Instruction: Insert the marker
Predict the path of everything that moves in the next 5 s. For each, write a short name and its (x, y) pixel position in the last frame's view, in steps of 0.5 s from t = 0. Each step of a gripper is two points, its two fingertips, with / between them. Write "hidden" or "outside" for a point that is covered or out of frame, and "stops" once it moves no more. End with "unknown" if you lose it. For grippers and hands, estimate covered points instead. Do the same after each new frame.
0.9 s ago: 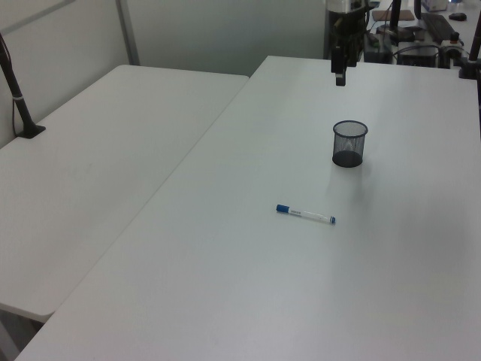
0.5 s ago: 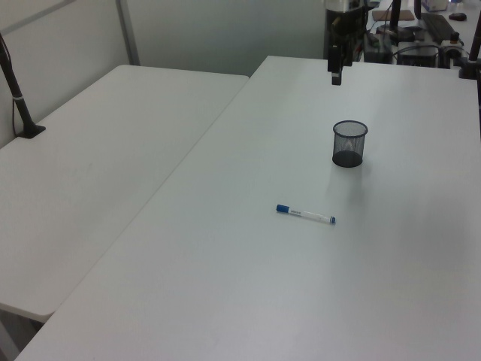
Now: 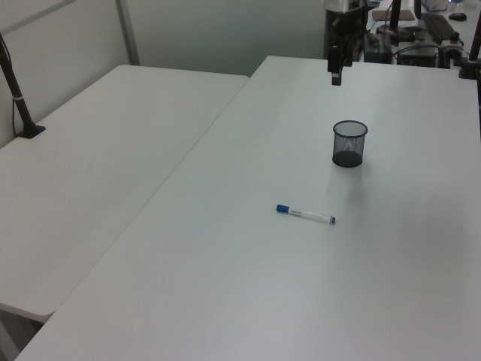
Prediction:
white marker with blue cap: (306, 214) (306, 214) (306, 214) (306, 214) (306, 214) (306, 214) (306, 214) (302, 199) (297, 145) (316, 85) (336, 97)
gripper: (347, 67)/(337, 85) (346, 70)/(336, 87) (328, 99)/(320, 116) (311, 130)/(303, 148) (300, 178)/(291, 197) (294, 199)/(288, 211) (291, 208)/(288, 213) (287, 200)/(285, 204) (279, 136)/(276, 139) (303, 76)/(299, 78) (326, 87)/(323, 90)

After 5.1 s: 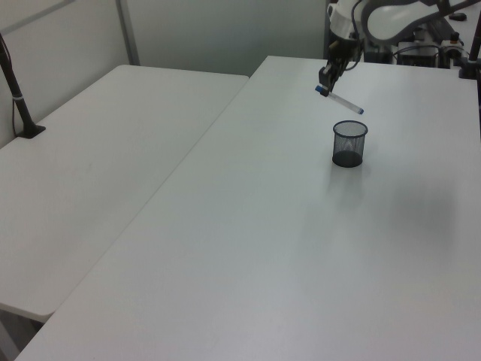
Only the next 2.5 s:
white marker with blue cap: (340, 100) (343, 113) (340, 121) (343, 133) (345, 138) (345, 138)
gripper: (327, 92)/(324, 94) (330, 106)/(328, 108) (328, 111)/(325, 114) (327, 106)/(316, 117) (329, 89)/(316, 105) (348, 62)/(337, 79)

